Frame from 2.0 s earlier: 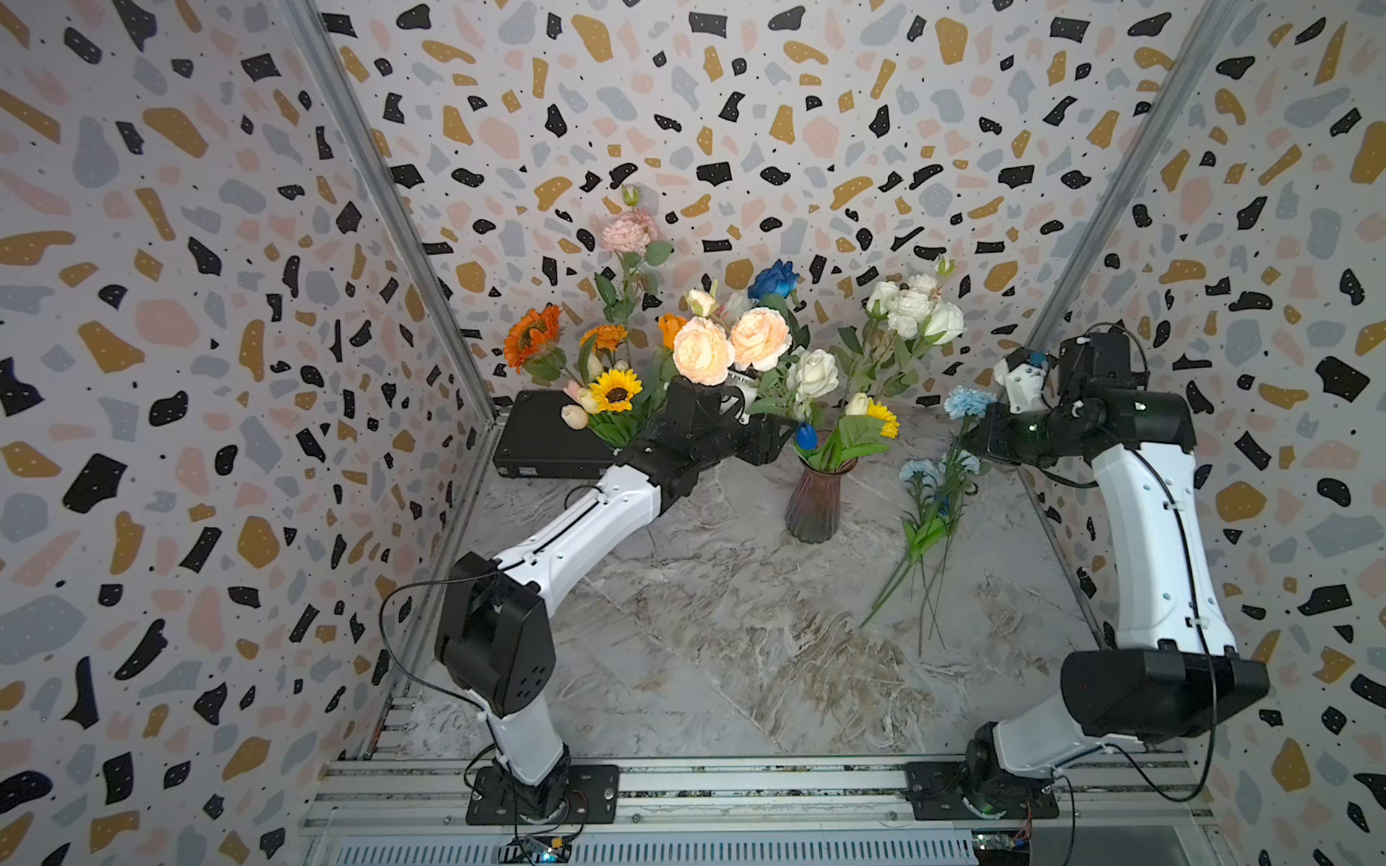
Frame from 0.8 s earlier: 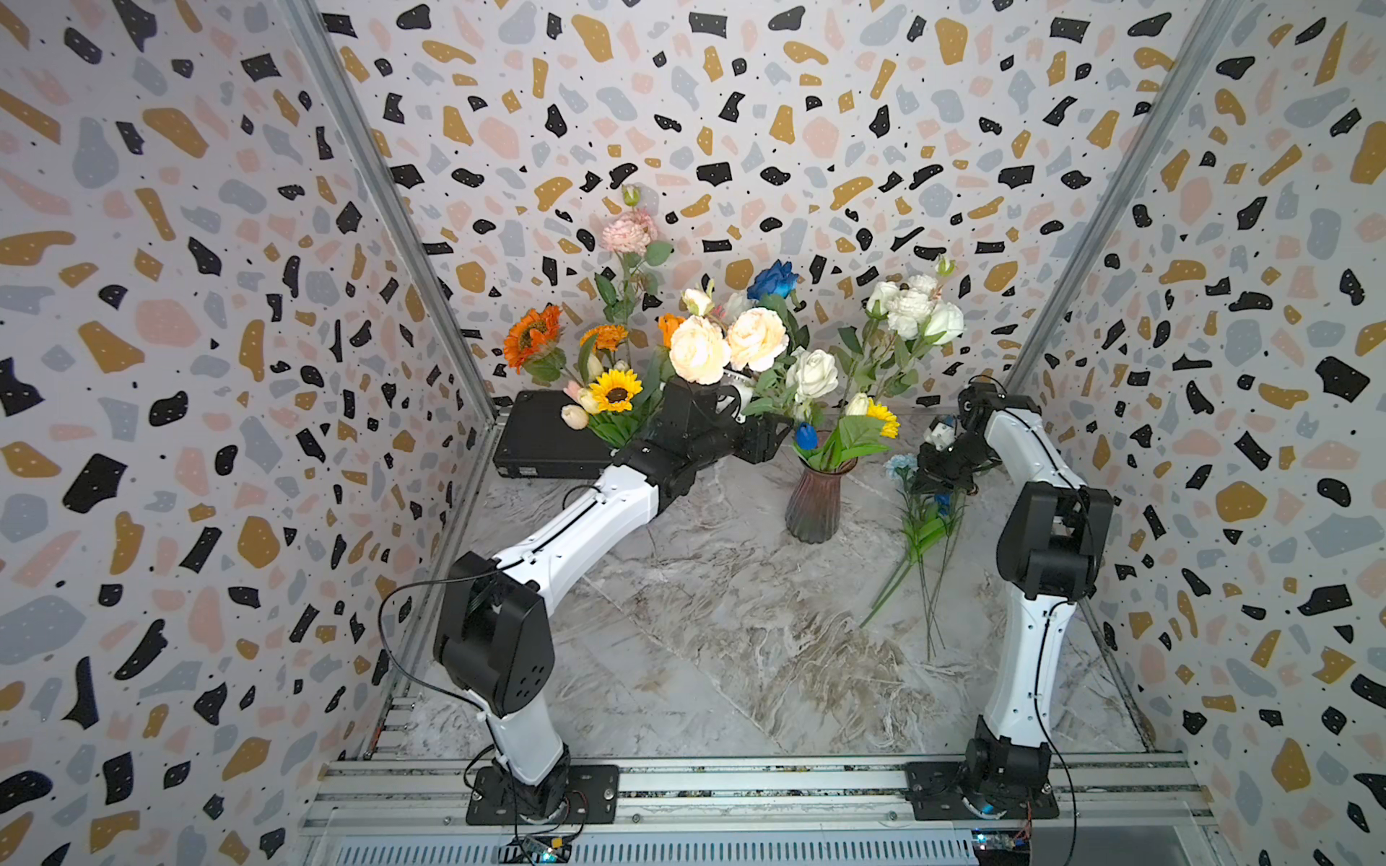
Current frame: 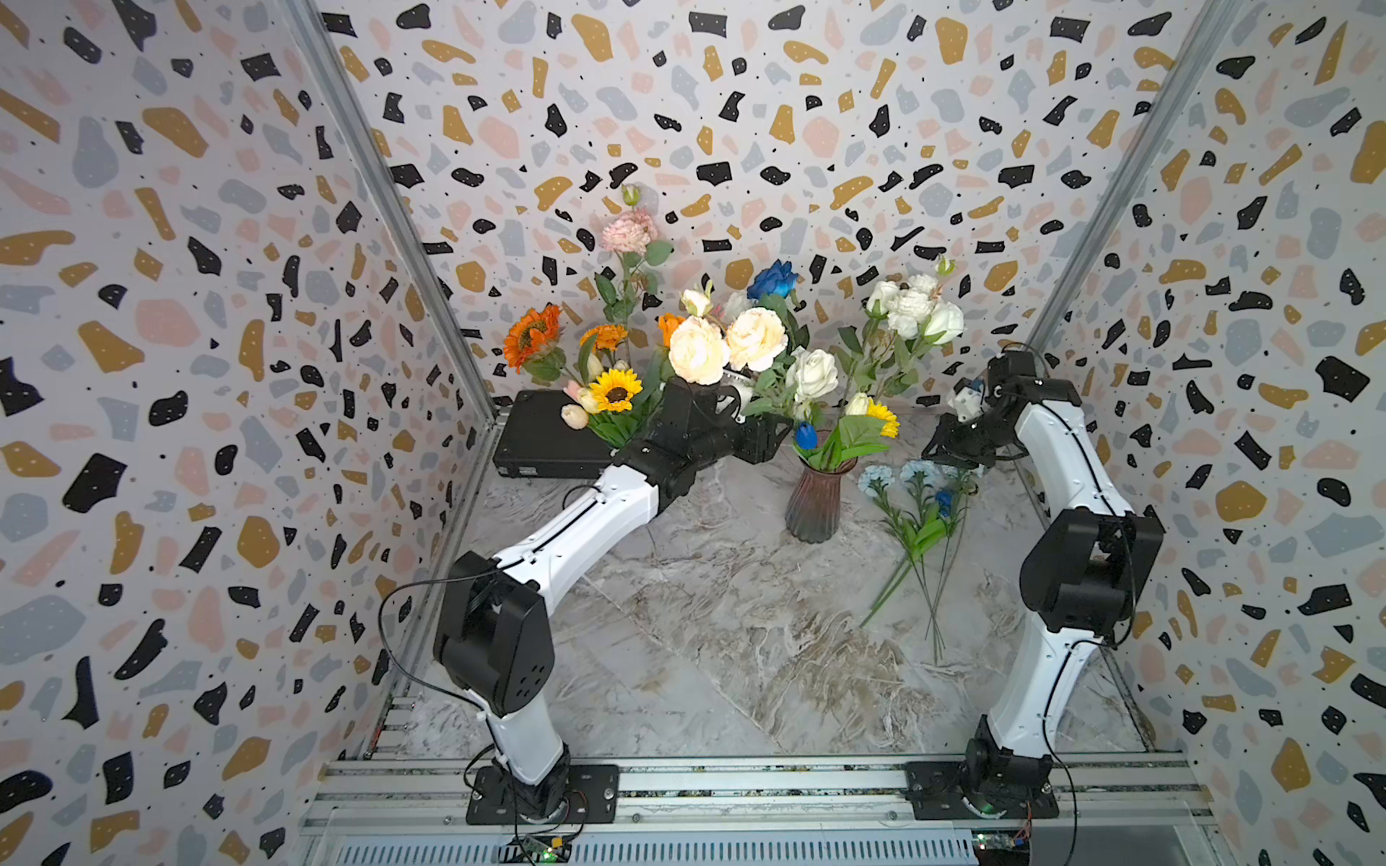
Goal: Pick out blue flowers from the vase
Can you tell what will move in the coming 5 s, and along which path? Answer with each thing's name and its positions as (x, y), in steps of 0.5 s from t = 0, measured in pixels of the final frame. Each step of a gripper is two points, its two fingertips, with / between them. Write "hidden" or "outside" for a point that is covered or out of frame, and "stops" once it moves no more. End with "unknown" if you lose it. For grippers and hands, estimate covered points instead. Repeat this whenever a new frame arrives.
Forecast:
blue tulip: (812, 461) (812, 461) (812, 461) (812, 459) (812, 457) (814, 459) (818, 457) (828, 432) (854, 403) (905, 401) (942, 414)
robot's left gripper: (764, 413)/(793, 424) (764, 413)/(793, 424) (763, 413)/(793, 424) (763, 415)/(792, 426) (764, 416)/(793, 427) (764, 416)/(793, 427) (764, 417)/(793, 427) (770, 428)/(800, 438) (780, 437)/(809, 446) stops
robot's right gripper: (923, 456)/(935, 460) (918, 481)/(936, 483) (834, 480)/(854, 472) (813, 457)/(833, 449) (808, 447)/(822, 442) (816, 442)/(820, 441) (826, 435)/(827, 435) (844, 398)/(844, 398) (876, 368)/(877, 368) (933, 372)/(933, 371) (970, 386)/(971, 386)

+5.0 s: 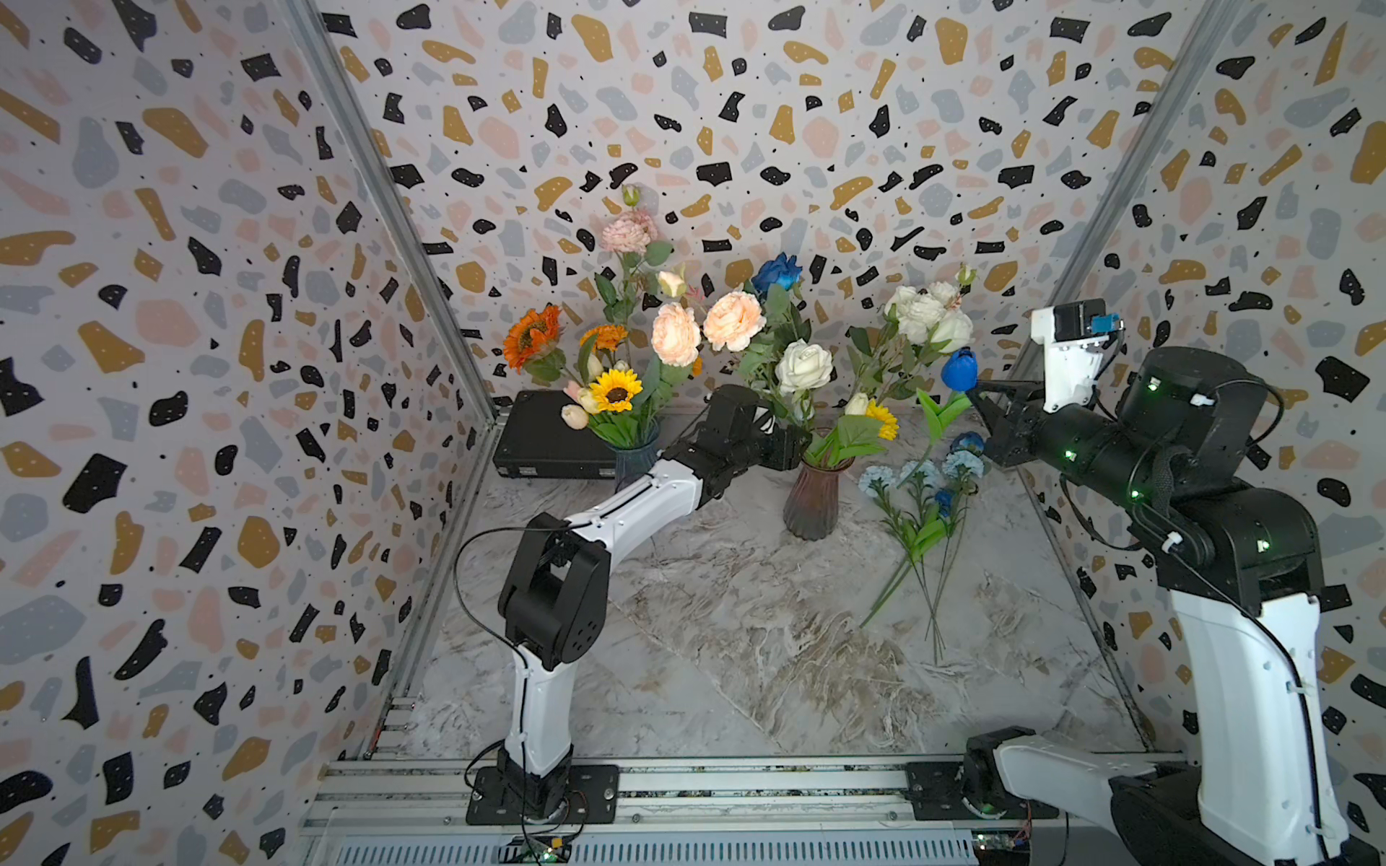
blue tulip: (942, 414) (968, 444) (949, 457) (937, 451) (954, 450) (959, 496) (936, 535) (926, 536) (914, 540) stops
robot's right gripper: (970, 386)/(971, 386) (988, 420)/(989, 420) (968, 436)/(968, 436) (953, 441)/(953, 441) (976, 419)/(977, 420) (986, 467)/(986, 467) (955, 504)/(956, 504) (953, 474)/(953, 474) (928, 490)/(932, 493) (945, 419)/(966, 427) (866, 389)/(885, 389)

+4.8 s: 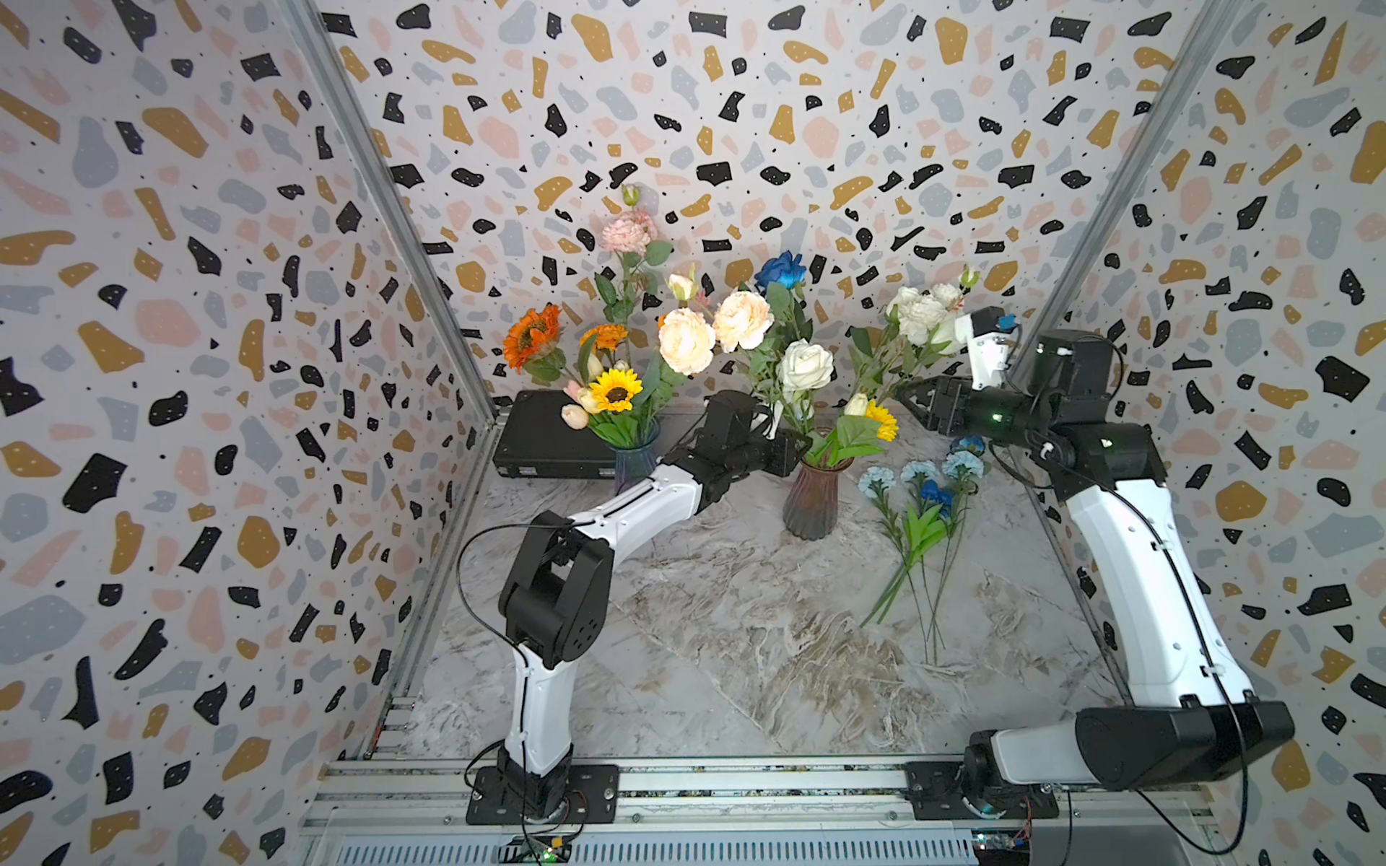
blue rose: (790, 346) (790, 346) (790, 346) (790, 346) (790, 344) (803, 337) (822, 319) (829, 304) (819, 317) (805, 331) (791, 344)
robot's right gripper: (897, 391)/(917, 391) (844, 387)/(860, 387) (820, 388)/(835, 388) (804, 391)/(819, 390) (802, 385)/(813, 384) (801, 378)/(801, 378) (822, 345)/(823, 345) (817, 373)/(818, 373) (818, 353)/(819, 352) (804, 342)/(814, 335) (796, 347)/(813, 337)

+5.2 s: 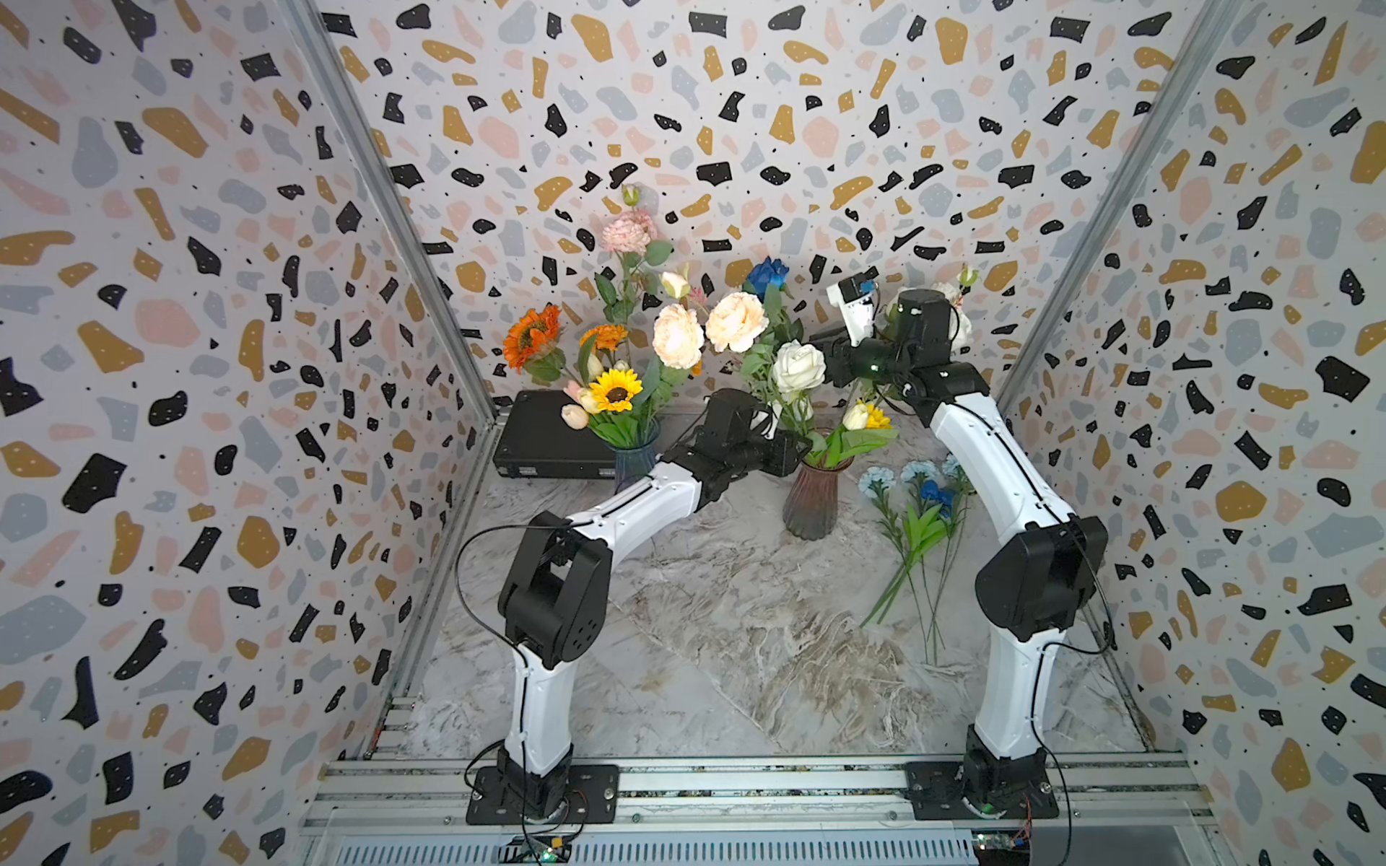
blue rose: (786, 349) (789, 340) (782, 351) (783, 351) (784, 351) (787, 347) (797, 339) (834, 293) (908, 250) (987, 242) (1055, 231)
robot's left gripper: (792, 439)/(811, 444) (792, 439)/(811, 445) (791, 438)/(809, 444) (791, 438)/(809, 444) (790, 438)/(809, 444) (790, 438)/(809, 444) (789, 438)/(808, 444) (785, 438)/(808, 444) (780, 436)/(809, 444) (767, 421)/(801, 432) (748, 439)/(783, 452)
robot's right gripper: (791, 350)/(808, 340) (792, 347)/(794, 346) (828, 292)/(828, 291) (801, 323)/(818, 314) (796, 364)/(809, 356) (793, 376)/(803, 371) (796, 374)/(796, 374) (821, 336)/(822, 335) (871, 296)/(872, 295) (937, 295)/(938, 294) (994, 286)/(996, 285)

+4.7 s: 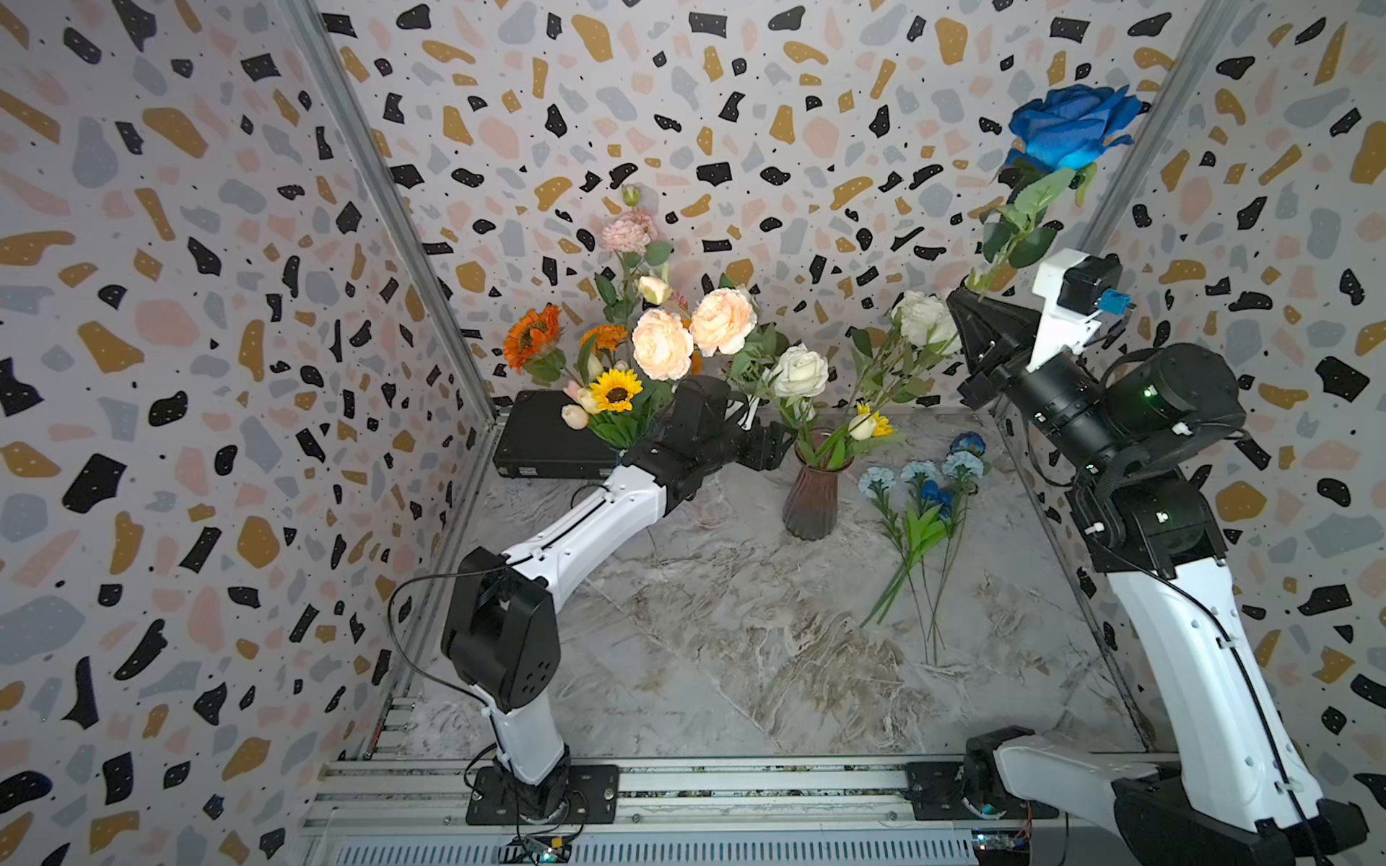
blue rose: (1011, 238) (1076, 228) (1141, 218) (1164, 201) (1117, 232) (1067, 313) (1017, 406) (963, 455) (937, 472) (926, 476) (918, 487)
peach rose spray: (689, 349) (678, 359) (667, 370) (649, 382) stops
robot's left gripper: (762, 421)/(796, 434) (743, 443)/(779, 456) (739, 445)/(777, 459) (729, 467)/(770, 481) (716, 490)/(757, 504) (695, 490)/(743, 506) (665, 496)/(718, 513) (639, 512)/(694, 527) (612, 511)/(670, 520) (604, 511)/(663, 518) (596, 512)/(656, 517)
robot's right gripper: (952, 294)/(953, 293) (1006, 280)/(1008, 279) (1018, 278)/(1020, 277) (1038, 273)/(1039, 272) (1025, 319)/(1027, 319) (1045, 386)/(1046, 386) (981, 446)/(981, 447) (951, 473)/(952, 473) (926, 481)/(926, 481) (914, 482)/(915, 483) (908, 488)/(911, 489)

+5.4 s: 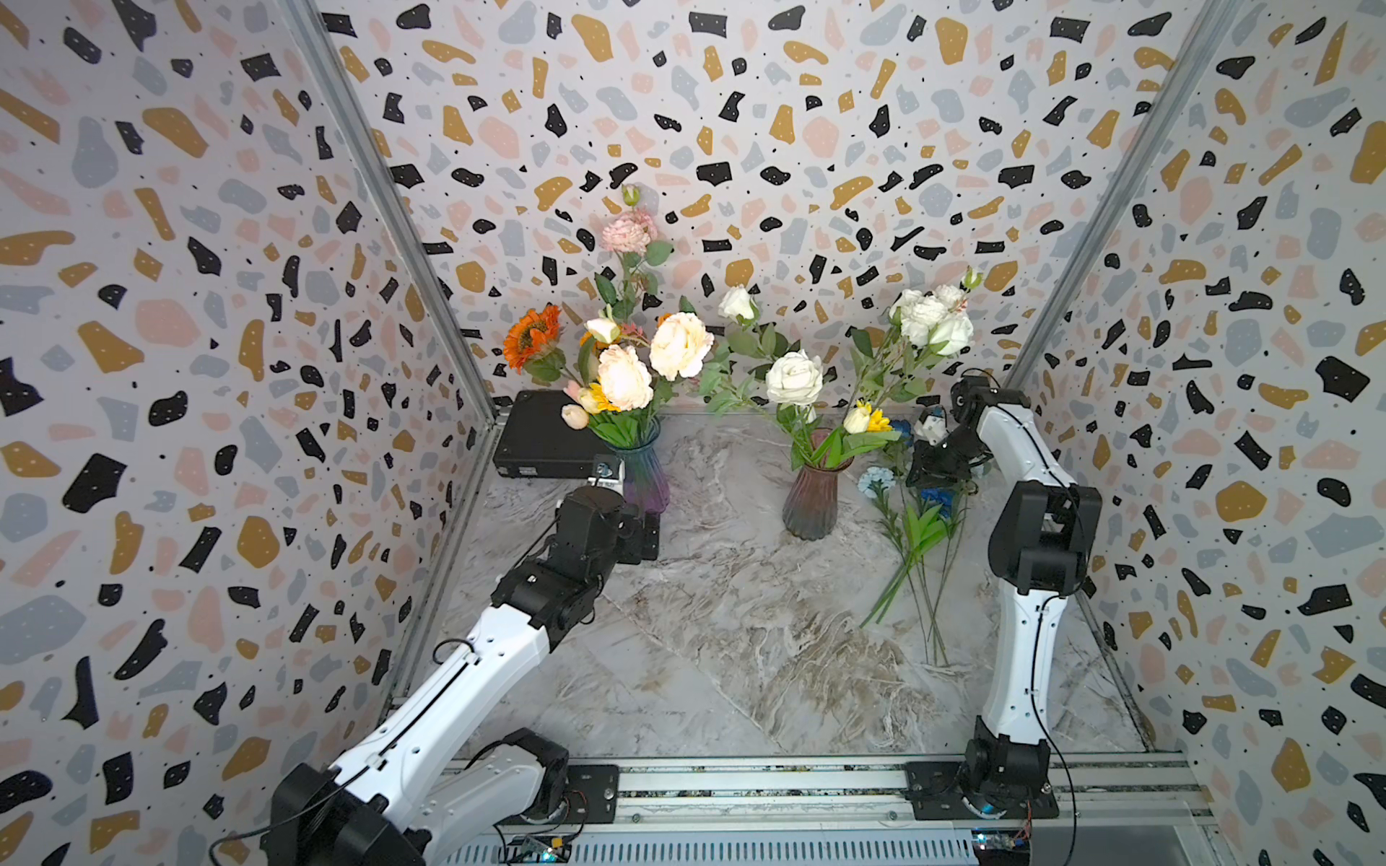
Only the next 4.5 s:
robot's left gripper: (587, 509)/(648, 513) (549, 522)/(615, 519) (541, 524)/(605, 517) (502, 537)/(563, 519) (512, 552)/(565, 535) (532, 551)/(581, 541) (535, 554)/(586, 548) (542, 548)/(593, 546) (554, 532)/(606, 531) (549, 540)/(602, 538)
robot's right gripper: (907, 483)/(917, 485) (921, 438)/(970, 442) (954, 449)/(1013, 454) (970, 479)/(1030, 489) (950, 532)/(1005, 544) (939, 546)/(991, 558) (925, 549)/(977, 555) (921, 541)/(974, 545) stops

